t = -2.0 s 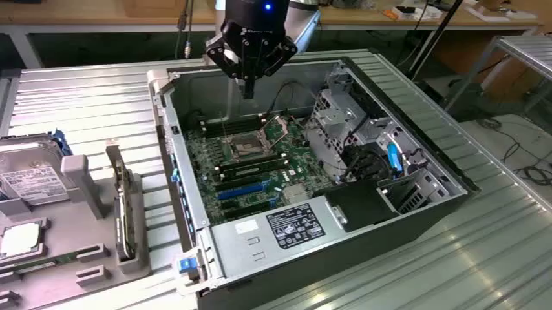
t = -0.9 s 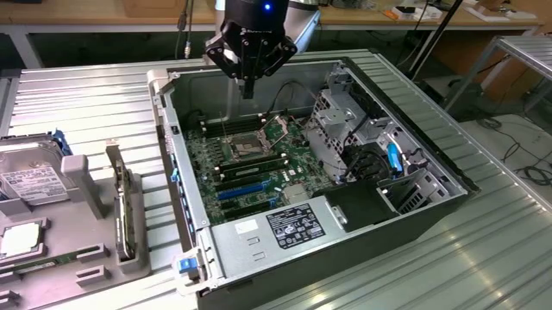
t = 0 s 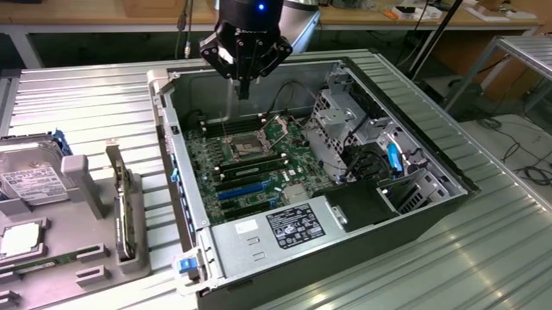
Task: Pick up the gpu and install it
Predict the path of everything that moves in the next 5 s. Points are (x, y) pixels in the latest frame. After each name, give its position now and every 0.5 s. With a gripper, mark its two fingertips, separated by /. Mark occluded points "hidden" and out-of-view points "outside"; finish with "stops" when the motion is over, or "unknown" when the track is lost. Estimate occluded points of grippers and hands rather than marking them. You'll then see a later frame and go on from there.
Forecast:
gripper: (242, 95)/(242, 95) (240, 95)/(240, 95) (239, 95)/(239, 95) (238, 95)/(237, 96) (237, 96)/(236, 96) (235, 96)/(235, 96) (234, 96)/(234, 96) (233, 97)/(232, 97) stops

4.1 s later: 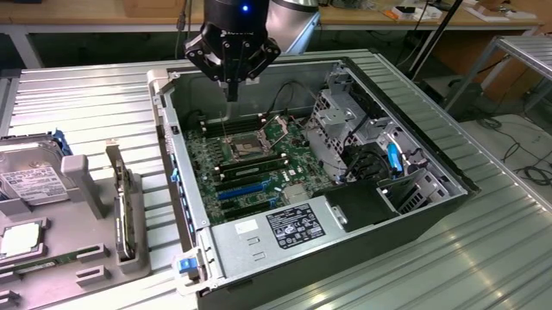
gripper: (231, 97)/(231, 97) (230, 97)/(229, 97) (228, 98)/(228, 98) (226, 98)/(226, 98) (225, 98)/(224, 98) (223, 98)/(223, 98) (221, 99)/(221, 99) (219, 99)/(219, 99) (218, 99)/(217, 99) stops

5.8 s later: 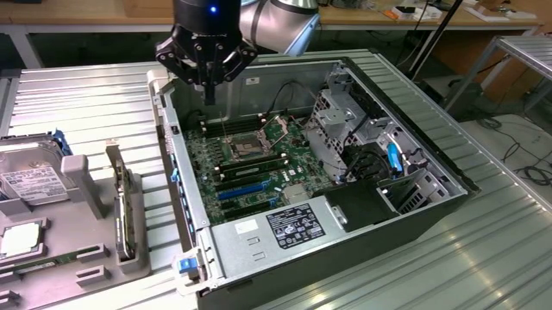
gripper: (209, 100)/(209, 100) (207, 101)/(206, 101) (203, 101)/(203, 101) (198, 102)/(198, 102) (192, 102)/(192, 102) (187, 103)/(186, 103) (181, 104)/(181, 104) (173, 105)/(173, 105) (166, 106)/(165, 106) (160, 107)/(159, 107) (154, 107)/(154, 107)

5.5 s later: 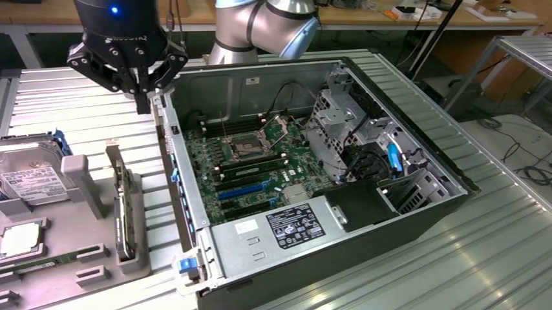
gripper: (145, 109)/(145, 109) (139, 109)/(139, 109) (130, 111)/(130, 111) (127, 112)/(127, 112) (127, 112)/(126, 113) (125, 116)/(124, 116) (123, 121)/(122, 121) (120, 125)/(120, 125) (118, 129)/(118, 129) (116, 133)/(116, 133) (116, 133)/(115, 133)

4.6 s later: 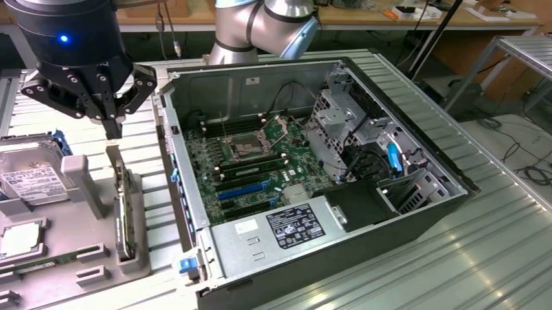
gripper: (116, 133)/(115, 133) (116, 133)/(115, 133) (116, 133)/(115, 133) (117, 133)/(113, 134) (129, 131)/(101, 135) (129, 131)/(101, 135) (129, 131)/(101, 135) (129, 132)/(101, 135) (126, 136)/(98, 139) (122, 139)/(93, 142) (117, 143)/(88, 147)

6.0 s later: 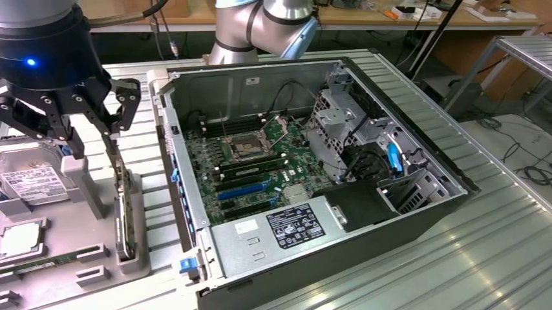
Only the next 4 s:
gripper: (112, 149)/(82, 153) (109, 153)/(80, 156) (108, 154)/(78, 158) (109, 156)/(79, 160) (111, 161)/(82, 166) (112, 165)/(83, 169) (113, 168)/(84, 172) stops

